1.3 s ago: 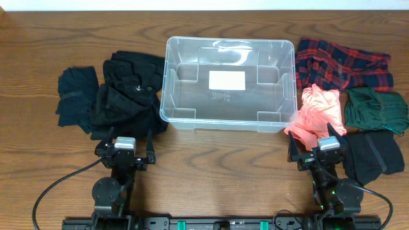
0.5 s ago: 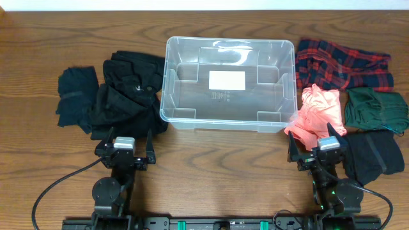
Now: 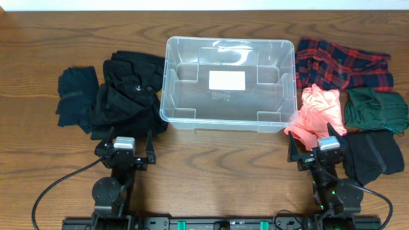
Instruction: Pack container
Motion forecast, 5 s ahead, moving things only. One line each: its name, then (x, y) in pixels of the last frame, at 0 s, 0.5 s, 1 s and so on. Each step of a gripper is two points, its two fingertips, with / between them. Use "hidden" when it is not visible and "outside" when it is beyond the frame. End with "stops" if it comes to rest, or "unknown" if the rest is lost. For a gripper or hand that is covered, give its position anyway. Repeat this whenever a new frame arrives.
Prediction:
large black garment: (128, 98) (128, 98) (128, 98) (128, 98) (128, 98) (128, 98) (128, 98) (127, 99) (118, 94) (107, 59) (171, 52)
robot's left gripper: (114, 127)/(149, 130) (112, 124)/(148, 128) (89, 87)/(130, 94) (80, 68)/(113, 67) (64, 74)/(98, 71) (81, 84)/(111, 80) (94, 92)/(121, 89) (111, 96)/(114, 95) (106, 91)/(108, 91) (77, 45)/(79, 44) (164, 35)/(166, 34)

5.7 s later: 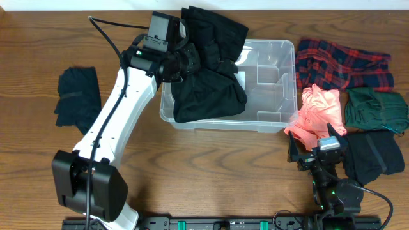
large black garment: (210, 67) (212, 71) (207, 82) stops
dark teal folded garment: (79, 99) (79, 99) (79, 99) (79, 99) (79, 99) (79, 99) (79, 99) (79, 99) (79, 99) (79, 96) (80, 88)
robot's left gripper: (196, 60)/(198, 59) (202, 69)/(204, 68) (186, 77)/(208, 71) (174, 54)/(198, 52) (111, 63)/(139, 59) (56, 77)/(89, 65) (49, 86)/(82, 79) (62, 94)/(92, 89) (72, 103)/(101, 97) (78, 107)/(106, 100) (85, 104)/(96, 101)

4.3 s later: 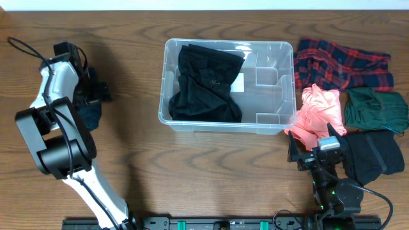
dark teal folded garment: (79, 99) (79, 92) (80, 84) (93, 77) (156, 71) (219, 66) (257, 64) (256, 69) (256, 73) (256, 76) (256, 77)
robot's left gripper: (78, 107)/(106, 100) (81, 105)/(101, 100) (90, 102)/(91, 102) (86, 68)/(87, 68) (176, 42)/(177, 42) (240, 61)/(241, 61) (252, 75)/(253, 76) (256, 78)/(257, 79) (244, 70)/(244, 71) (236, 58)/(252, 81) (254, 63)/(255, 64)

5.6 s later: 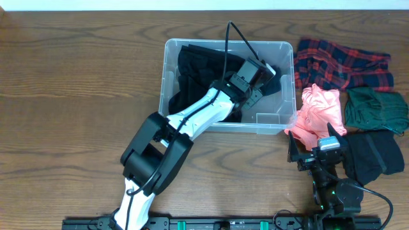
robot's left gripper: (252, 84)/(253, 84) (223, 62)/(224, 62) (195, 96)/(195, 96) (200, 96)/(201, 96) (81, 51)/(118, 41) (33, 70)/(69, 52) stops
robot's right gripper: (291, 132)/(327, 125) (291, 132)/(327, 125) (291, 132)/(327, 125) (291, 132)/(327, 125) (291, 132)/(327, 125) (291, 132)/(327, 125) (305, 127)/(343, 127) (343, 99)/(384, 106) (333, 97)/(365, 107) (369, 133)/(393, 163) (386, 147)/(402, 179)

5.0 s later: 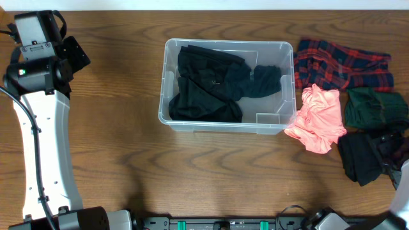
black taped folded garment: (370, 155) (370, 155) (371, 154) (371, 152) (371, 151) (349, 108) (287, 71) (264, 95) (260, 97) stops
robot's right gripper: (384, 148)/(400, 180) (370, 153)/(387, 179) (373, 154)/(384, 171) (373, 153)/(385, 172) (376, 159)/(377, 160) (363, 99)/(364, 99) (286, 73)/(287, 73) (266, 93)/(267, 93) (249, 97)/(270, 93) (257, 81)/(262, 79) (253, 88)/(257, 86)

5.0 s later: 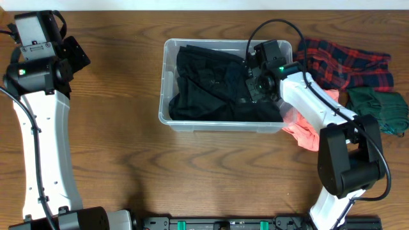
pink garment: (313, 117) (313, 117) (313, 117) (313, 117) (313, 119) (314, 123) (270, 64) (226, 41) (201, 62) (203, 67) (204, 67)
robot's right gripper: (253, 88)/(257, 87) (288, 56)/(300, 54) (347, 80)/(365, 86) (322, 108)/(341, 113) (325, 110)/(326, 110) (328, 105)/(328, 105) (311, 36)/(311, 36) (221, 35)/(221, 35) (205, 56)/(205, 56) (205, 61)/(223, 58) (212, 49)/(225, 41)

